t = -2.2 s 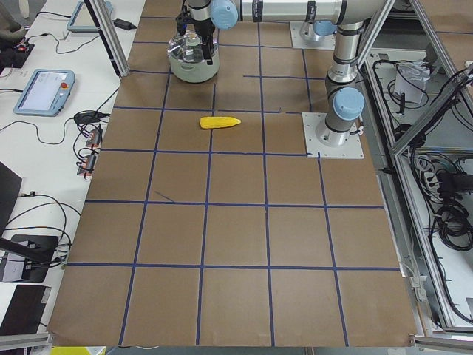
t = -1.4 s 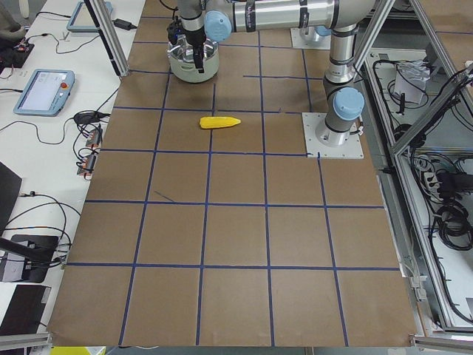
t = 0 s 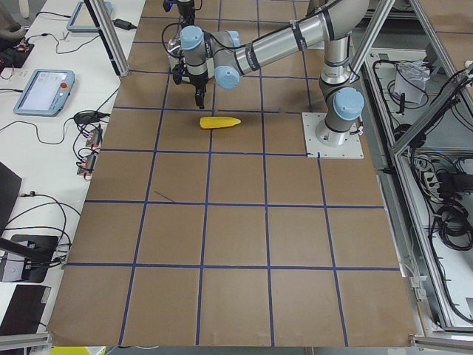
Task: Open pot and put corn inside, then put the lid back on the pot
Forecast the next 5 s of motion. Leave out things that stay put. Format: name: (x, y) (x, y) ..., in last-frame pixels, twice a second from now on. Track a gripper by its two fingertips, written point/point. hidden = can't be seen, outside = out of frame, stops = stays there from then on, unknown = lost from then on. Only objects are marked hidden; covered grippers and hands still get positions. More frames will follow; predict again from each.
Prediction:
yellow corn cob: (220, 122) (220, 122) (220, 122) (219, 121) (219, 119) (215, 108) (206, 79) (196, 50) (194, 41) (195, 43) (195, 47)
glass pot lid: (192, 44) (192, 44) (192, 44) (191, 39) (188, 19) (186, 5) hidden hidden hidden hidden hidden
right gripper: (201, 109)/(201, 100) (204, 116)/(204, 107) (206, 124)/(207, 114) (208, 128)/(209, 119) (208, 124)/(209, 116) (205, 111)/(205, 105) (196, 82)/(196, 76) (187, 54)/(187, 48) (184, 44)/(184, 38) (185, 45)/(185, 40) (182, 48)/(183, 42)

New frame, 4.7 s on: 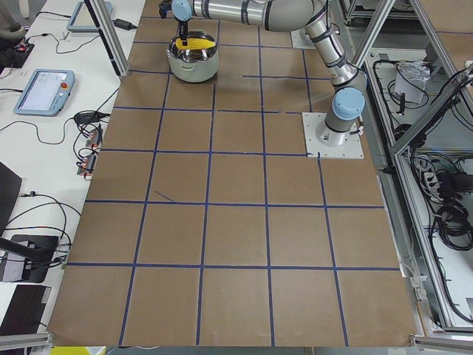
yellow corn cob: (195, 44) (195, 48) (195, 53) stops
glass pot lid: hidden hidden hidden hidden hidden (189, 34) (190, 37) (191, 42) stops
left gripper: outside outside outside outside outside (186, 29)/(186, 25) (187, 32)/(187, 28) (188, 38)/(188, 34) (189, 39)/(189, 35) (189, 41)/(189, 35) outside
right gripper: (185, 46)/(185, 41) (181, 49)/(182, 43) (177, 52)/(178, 45) (177, 57)/(178, 49) (186, 66)/(186, 58) (196, 74)/(196, 65) (202, 76)/(202, 67) stops

